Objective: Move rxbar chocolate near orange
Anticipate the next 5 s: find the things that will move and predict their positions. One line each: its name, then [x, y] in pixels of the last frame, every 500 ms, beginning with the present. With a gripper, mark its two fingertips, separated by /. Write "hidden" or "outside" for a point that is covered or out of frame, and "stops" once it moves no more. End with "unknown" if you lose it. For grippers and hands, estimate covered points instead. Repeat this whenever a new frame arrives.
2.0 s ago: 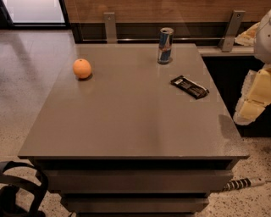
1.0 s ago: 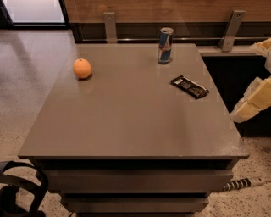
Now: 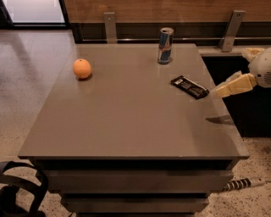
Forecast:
black rxbar chocolate bar: [190, 87] [190, 87] [190, 87] [190, 87] [190, 87] [190, 87] [190, 87] [190, 87] [189, 87] [189, 85] [188, 81]
robot gripper with yellow fingers: [211, 95]/[243, 52] [209, 93]/[239, 53] [202, 89]/[228, 54] [196, 90]/[221, 57] [190, 93]/[214, 61] [186, 97]/[208, 68] [185, 103]/[208, 75] [183, 102]/[207, 75] [184, 96]/[202, 76] [185, 90]/[197, 76] [185, 84]/[195, 72]

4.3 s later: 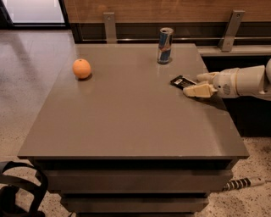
black rxbar chocolate bar: [189, 87] [188, 82] [187, 78] [181, 75] [163, 74] [144, 75] [131, 74] [125, 71] [119, 71] [114, 74] [110, 75]
robot gripper with yellow fingers: [185, 92]/[198, 78] [185, 86]/[196, 74] [185, 80]/[193, 70] [179, 77]/[186, 67] [161, 77]/[169, 65] [141, 78]/[149, 65] [127, 77]/[135, 65] [121, 74]/[128, 62] [116, 74]/[122, 63] [111, 77]/[117, 65] [107, 78]/[113, 66]

